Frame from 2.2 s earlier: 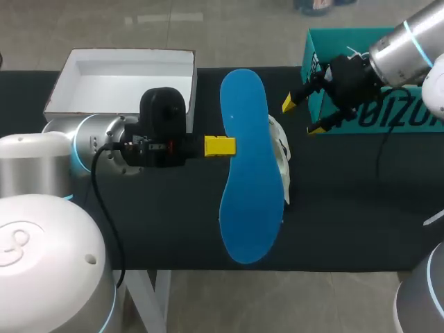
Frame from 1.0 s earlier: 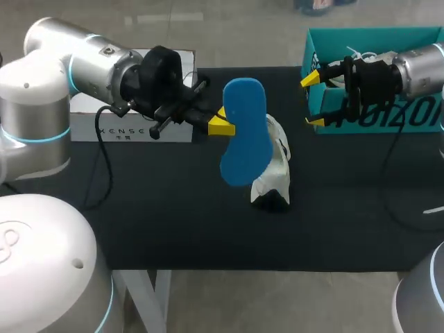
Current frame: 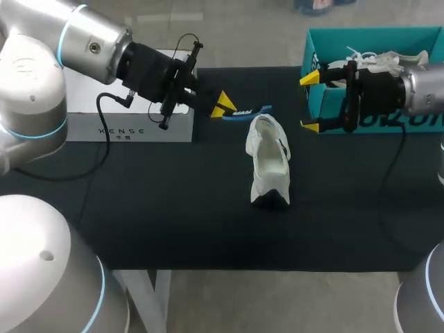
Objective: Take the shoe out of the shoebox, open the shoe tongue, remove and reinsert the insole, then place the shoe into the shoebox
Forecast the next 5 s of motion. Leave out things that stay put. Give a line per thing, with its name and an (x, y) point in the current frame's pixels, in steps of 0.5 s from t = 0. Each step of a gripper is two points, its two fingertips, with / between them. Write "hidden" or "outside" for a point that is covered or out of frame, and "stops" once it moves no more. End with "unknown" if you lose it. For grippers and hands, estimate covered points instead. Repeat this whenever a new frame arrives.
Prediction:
blue and black insole: (247, 113) (256, 102) (263, 97) (267, 102) (271, 106) (275, 110) (272, 117) (266, 120) (261, 121) stops
robot's left gripper: (235, 114)/(234, 115) (241, 106)/(241, 106) (254, 99)/(254, 100) (258, 111)/(257, 112) (266, 113)/(266, 114) (262, 111)/(251, 118) (250, 91)/(216, 104) (250, 82)/(207, 90) (271, 67)/(227, 68) (274, 71)/(230, 72) (283, 67)/(238, 72)
robot's right gripper: (300, 85)/(301, 121) (296, 78)/(297, 114) (287, 73)/(288, 107) (284, 74)/(285, 100) (279, 83)/(280, 92) (279, 89)/(279, 91) (276, 99)/(276, 100) (267, 100)/(267, 102) stops

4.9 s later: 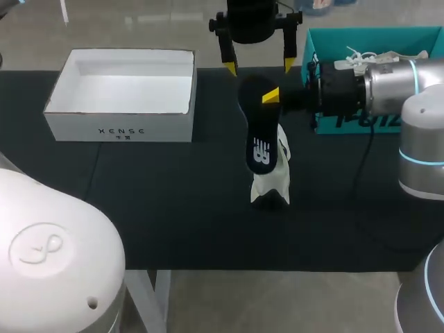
blue and black insole: (260, 122) (270, 120) (273, 110) (275, 102) (271, 102) (271, 103) (267, 108) (264, 110) (263, 112) (261, 113) (259, 121)
robot's left gripper: (283, 70)/(238, 73) (269, 52)/(229, 67) (258, 57)/(226, 82) (262, 61)/(244, 94) (269, 74)/(265, 89) (267, 89)/(267, 91) (262, 93)/(261, 95) (257, 95)/(257, 97) (256, 96)/(255, 98) (254, 99)/(253, 101) (254, 99)/(253, 101)
robot's right gripper: (262, 101)/(263, 103) (272, 98)/(272, 100) (276, 87)/(276, 89) (279, 78)/(278, 80) (274, 81)/(273, 83) (274, 82)/(274, 84) (285, 80)/(291, 103) (288, 86)/(298, 117) (345, 91)/(358, 117) (363, 96)/(378, 120) (362, 96)/(377, 120)

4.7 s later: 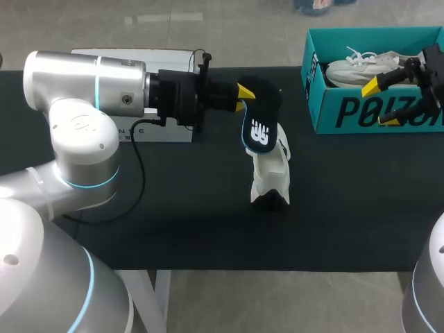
blue and black insole: (260, 113) (258, 127) (262, 158) (268, 169) (270, 169) (275, 176) (274, 176) (274, 169) (276, 167) (276, 166) (276, 162)
robot's left gripper: (254, 99)/(253, 101) (253, 112)/(253, 114) (253, 149)/(252, 151) (261, 158)/(260, 160) (260, 159)/(259, 161) (270, 167)/(269, 168) (268, 166)/(267, 167) (265, 162)/(264, 163) (269, 156)/(268, 157) (274, 158)/(270, 164) (270, 158)/(269, 160)

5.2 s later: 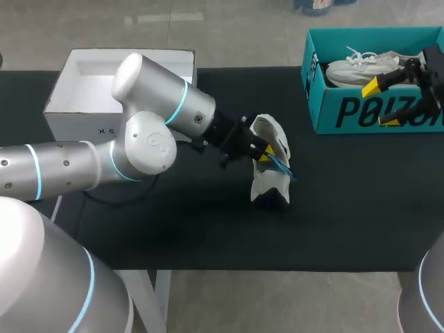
robot's left gripper: (272, 157)/(271, 158) (279, 160)/(276, 164) (269, 165)/(268, 165) (269, 159)/(269, 160) (272, 158)/(264, 169) (269, 165)/(268, 166) (271, 158)/(271, 159) (274, 159)/(268, 168) (274, 160)/(273, 161) (274, 158)/(273, 159) (277, 150)/(270, 161)

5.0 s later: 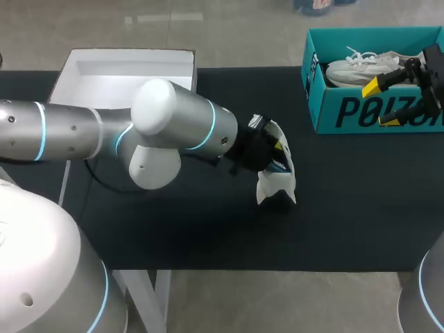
robot's left gripper: (277, 150)/(270, 161) (275, 154)/(269, 164) (271, 162)/(271, 163) (273, 168)/(272, 170) (274, 160)/(268, 169) (271, 169)/(271, 169) (267, 171)/(267, 171) (272, 179)/(272, 179) (275, 181)/(275, 181) (270, 171)/(270, 171) (268, 173)/(268, 173)

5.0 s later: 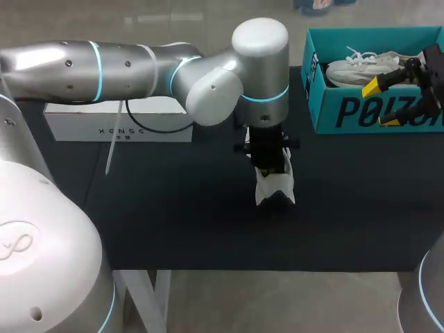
robot's left gripper: (268, 173)/(268, 173) (272, 182)/(272, 182) (275, 181)/(275, 181) (281, 168)/(273, 169) (272, 158)/(271, 158) (282, 152)/(259, 157) (283, 144)/(251, 150) (279, 128)/(256, 133) (264, 142)/(263, 142) (270, 142)/(270, 142) (268, 142)/(268, 142)

